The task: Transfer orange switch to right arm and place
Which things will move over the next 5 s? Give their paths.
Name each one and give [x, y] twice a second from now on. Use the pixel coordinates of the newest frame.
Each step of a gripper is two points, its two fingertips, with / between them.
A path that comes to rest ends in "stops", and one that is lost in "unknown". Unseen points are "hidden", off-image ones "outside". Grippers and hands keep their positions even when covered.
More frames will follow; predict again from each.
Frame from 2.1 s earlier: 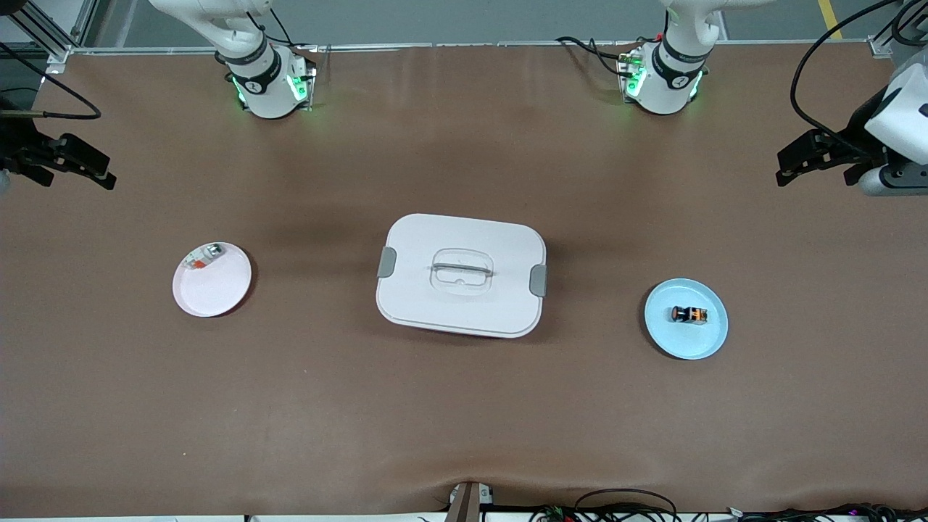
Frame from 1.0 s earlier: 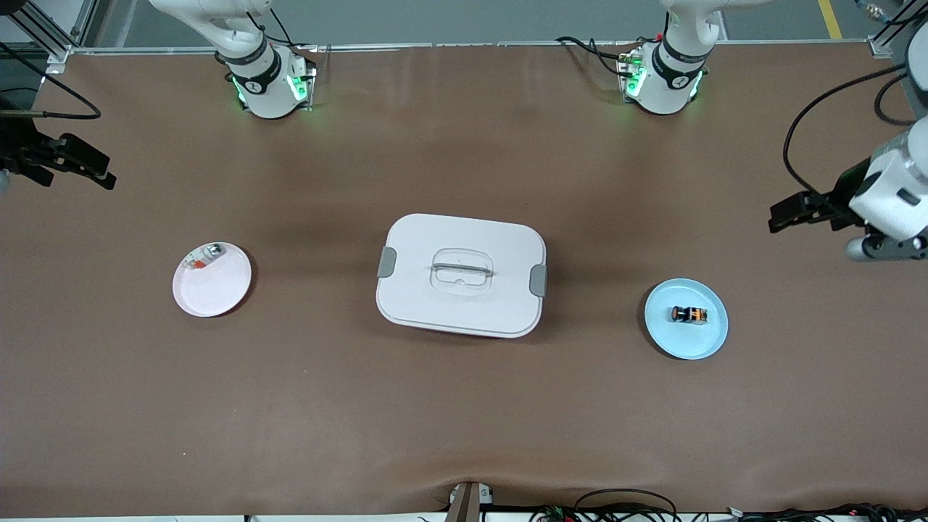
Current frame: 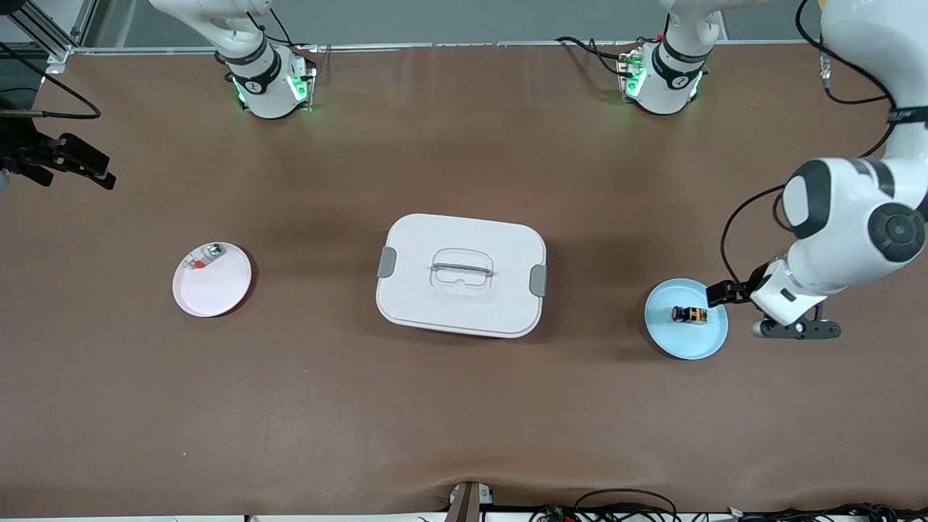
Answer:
orange and black switch: [690, 315] [690, 315] [690, 315] [690, 315] [690, 315] [690, 315] [690, 315] [691, 312] [672, 298] [628, 280] [582, 258]
robot's left gripper: [712, 303]/[756, 304] [687, 316]/[727, 320] [679, 315]/[719, 321] [673, 316]/[710, 321] [670, 311]/[702, 315] [671, 315]/[702, 319] [672, 316]/[700, 320] [680, 319]/[710, 323] [662, 299]/[694, 300] [615, 286]/[646, 279] [571, 261]/[599, 247]
robot's right gripper: [53, 181]/[111, 184] [53, 181]/[111, 184] [53, 181]/[111, 184] [53, 181]/[111, 184] [53, 181]/[111, 184] [53, 181]/[111, 184] [53, 181]/[111, 184] [53, 181]/[111, 184] [53, 181]/[112, 184] [54, 180]/[113, 183] [118, 166]/[175, 168]

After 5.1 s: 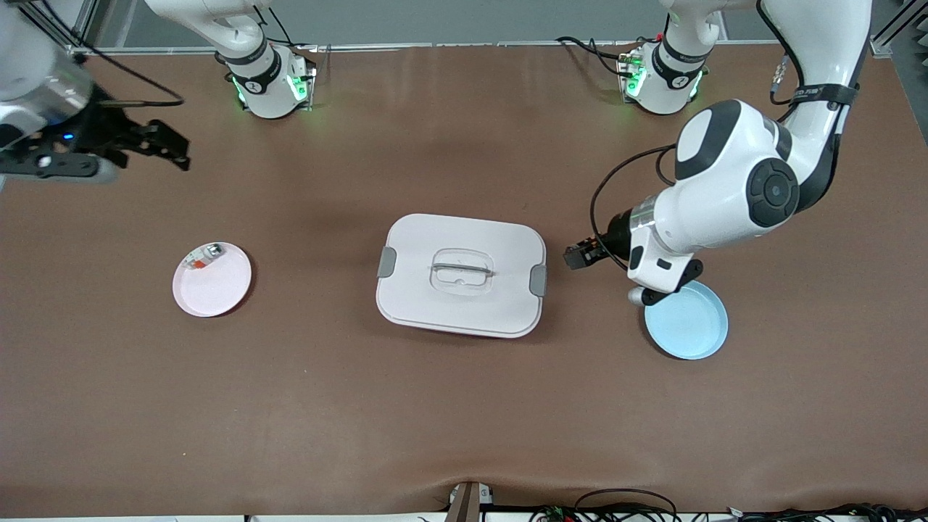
orange and black switch: [577, 255] [519, 225] [468, 204] [457, 204] [447, 203] [445, 203] [445, 203] [445, 203] [445, 203] [442, 206] [433, 213]
robot's left gripper: [566, 258]/[593, 243] [498, 230]/[522, 206] [454, 218]/[476, 192] [430, 217]/[452, 190] [426, 218]/[447, 192] [425, 218]/[447, 192] [425, 219]/[447, 193] [425, 219]/[447, 193] [426, 220]/[447, 194] [424, 225]/[451, 191] [448, 251]/[473, 212]
robot's right gripper: [130, 162]/[187, 165] [239, 149]/[294, 154] [336, 158]/[381, 163] [380, 165]/[413, 172] [405, 167]/[435, 173] [419, 189]/[448, 198] [430, 195]/[458, 206] [437, 197]/[463, 206] [450, 202]/[464, 207] stops

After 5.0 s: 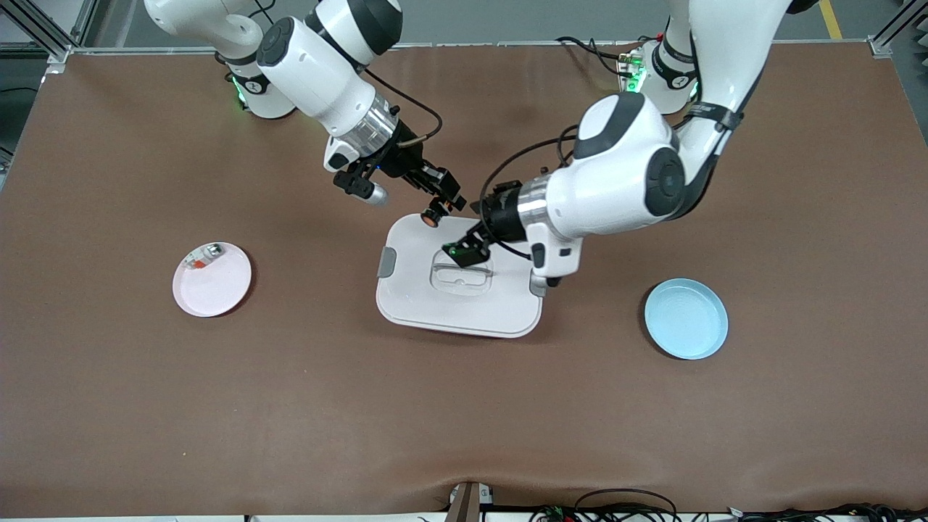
orange and black switch: [434, 213] [414, 206] [359, 208] [298, 230] [233, 259] [194, 282] [195, 288] [209, 279] [215, 275] stops
robot's left gripper: [446, 249]/[471, 210] [516, 297]/[537, 255] [618, 330]/[641, 290] [699, 326]/[736, 293] [754, 313]/[802, 291] [784, 286]/[838, 264] [785, 252]/[846, 239] [783, 213]/[846, 206] [773, 201]/[835, 197] stops
robot's right gripper: [449, 201]/[462, 207] [425, 187]/[442, 191] [350, 193]/[372, 188] [280, 224]/[301, 213] [202, 264]/[219, 246] [171, 294]/[183, 276] [177, 305]/[186, 288] [198, 289]/[205, 273] [205, 285]/[211, 269] [207, 286]/[213, 269] [202, 296]/[214, 262]

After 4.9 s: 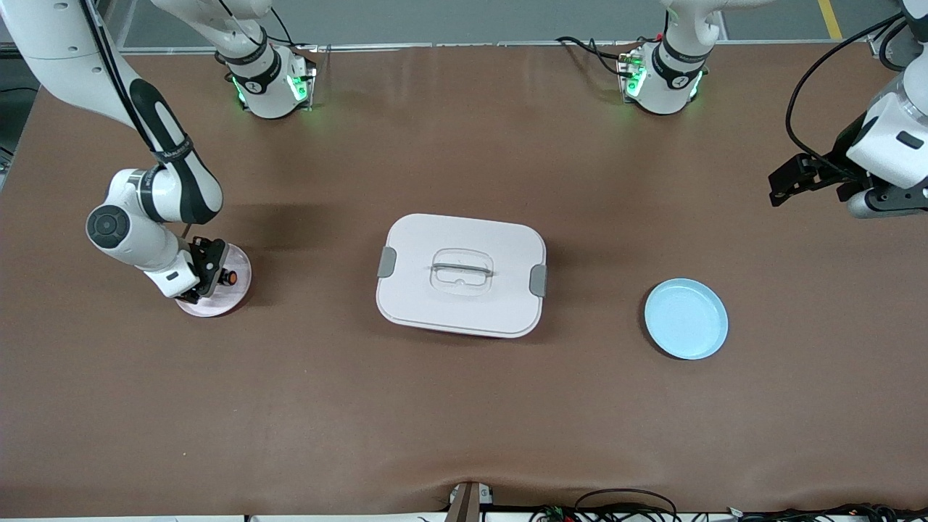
robot's right gripper: [203, 294]/[214, 264] [191, 292]/[205, 257] [171, 283]/[206, 260] [170, 279]/[211, 273] [173, 274]/[215, 267] [140, 268]/[188, 261] [95, 242]/[151, 242] [69, 227]/[129, 228] [42, 188]/[106, 189] [38, 167]/[102, 168] [56, 185]/[117, 186]

